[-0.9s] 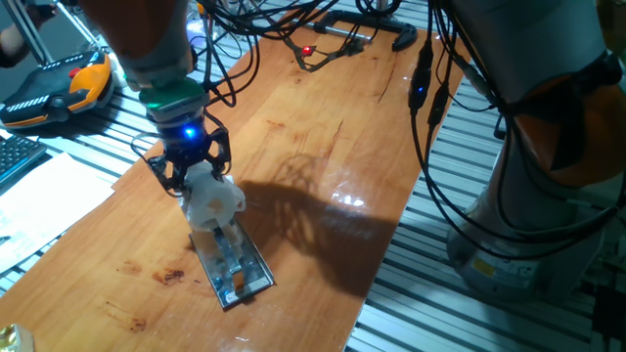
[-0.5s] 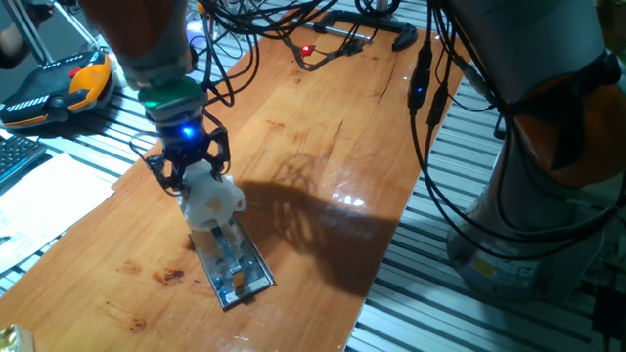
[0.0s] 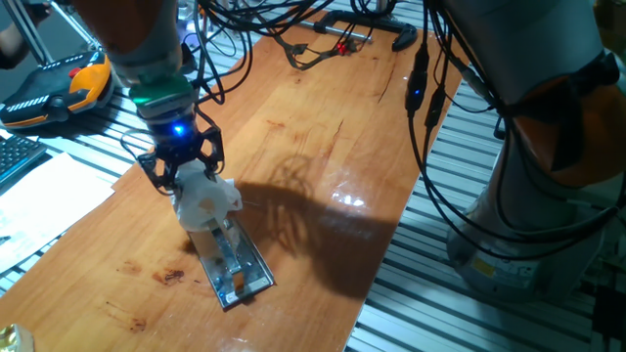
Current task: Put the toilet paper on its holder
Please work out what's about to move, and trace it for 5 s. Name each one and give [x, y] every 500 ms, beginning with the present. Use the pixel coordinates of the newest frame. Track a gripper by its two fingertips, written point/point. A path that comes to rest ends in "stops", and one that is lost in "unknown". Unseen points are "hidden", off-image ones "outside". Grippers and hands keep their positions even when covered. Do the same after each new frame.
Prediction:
white toilet paper roll: [203, 196] [204, 200] [205, 199] [207, 202] [208, 209] [213, 220] [216, 222] stops
gripper: [184, 199]/[212, 187] [184, 204]/[212, 191] [185, 203]/[213, 190] [187, 207]/[215, 194] [188, 212]/[216, 199] [193, 222]/[221, 209] [197, 225]/[226, 212] stops

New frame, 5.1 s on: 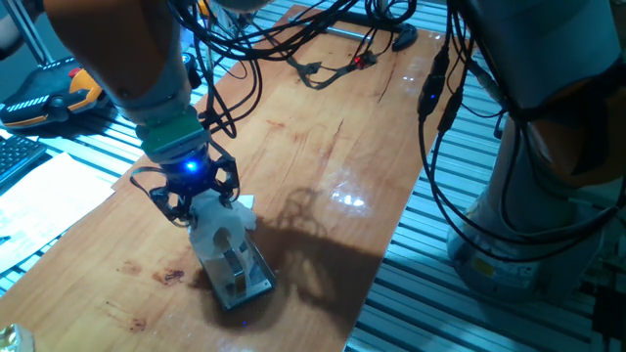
white toilet paper roll: [218, 225] [224, 233] [225, 240] [227, 250] stops
gripper: [198, 227]/[227, 212] [203, 234]/[231, 219] [206, 241]/[235, 227] [206, 250]/[236, 235] [207, 258]/[237, 243] [204, 261]/[239, 244] [192, 254]/[240, 230] [191, 228]/[233, 204] [200, 208]/[235, 186] [203, 199]/[232, 179] [205, 181]/[231, 163]

